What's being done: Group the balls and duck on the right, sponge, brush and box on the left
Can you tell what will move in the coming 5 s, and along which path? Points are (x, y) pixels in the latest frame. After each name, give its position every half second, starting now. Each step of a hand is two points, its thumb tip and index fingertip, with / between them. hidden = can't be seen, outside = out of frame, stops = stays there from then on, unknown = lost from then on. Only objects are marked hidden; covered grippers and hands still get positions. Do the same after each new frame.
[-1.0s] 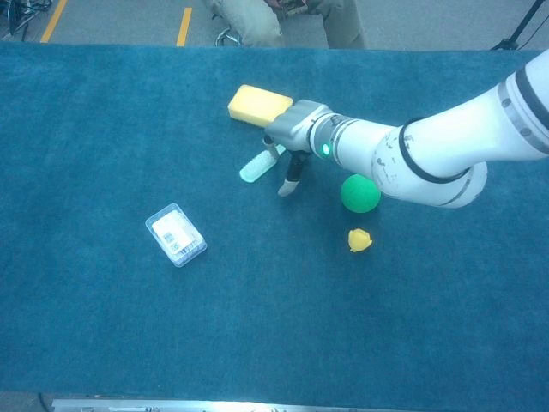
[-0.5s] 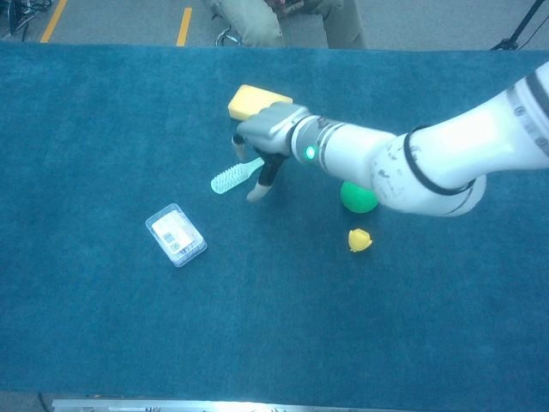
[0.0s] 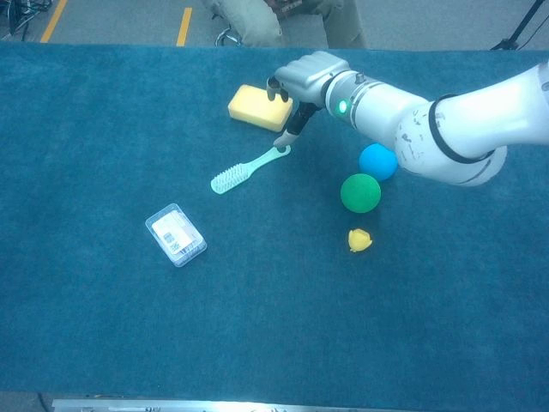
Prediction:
yellow sponge: (260, 107) (260, 107) (256, 111) (245, 123) (235, 138) (226, 148) (198, 180) (194, 188) stops
mint green brush: (250, 168) (250, 168) (250, 168) (249, 170) (246, 176) (246, 180) (249, 192) stops
left robot hand: outside outside outside outside outside outside outside outside (43, 150)/(79, 89) (130, 185)/(170, 130) (198, 203)/(233, 165)
right robot hand: (275, 145)/(271, 100) (280, 137)/(276, 88) (277, 154)/(270, 104) (270, 171)/(258, 120) (271, 167)/(256, 114) (250, 190)/(236, 139) (224, 220)/(203, 169) (252, 207)/(225, 152) (316, 152)/(292, 87) (386, 119)/(363, 43) (407, 120)/(387, 43)

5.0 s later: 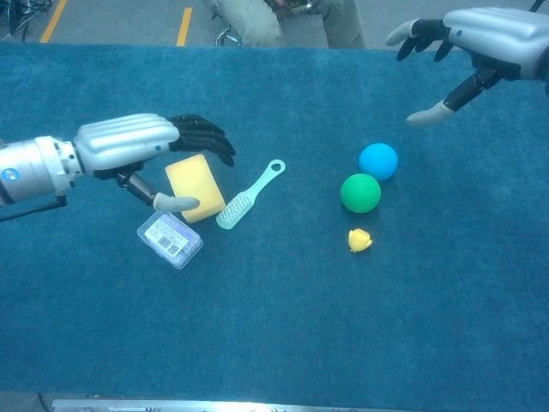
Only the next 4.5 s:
yellow sponge: (195, 188) (195, 188) (195, 188) (195, 188) (190, 187) (167, 177) (153, 175) stops
mint green brush: (250, 195) (250, 195) (250, 195) (250, 195) (239, 196) (213, 188) (196, 186) stops
left robot hand: (198, 203)/(233, 165) (227, 224)/(251, 195) (232, 233)/(251, 204) (232, 238)/(249, 209) (219, 240)/(237, 212) (192, 232)/(209, 205) (148, 196)/(162, 167) (69, 124)/(78, 90) outside outside
right robot hand: (407, 120)/(387, 43) (407, 130)/(387, 55) (413, 132)/(393, 60) (416, 136)/(396, 65) (417, 137)/(398, 67) (416, 138)/(396, 67) (440, 133)/(421, 57) (497, 120)/(477, 33) outside outside

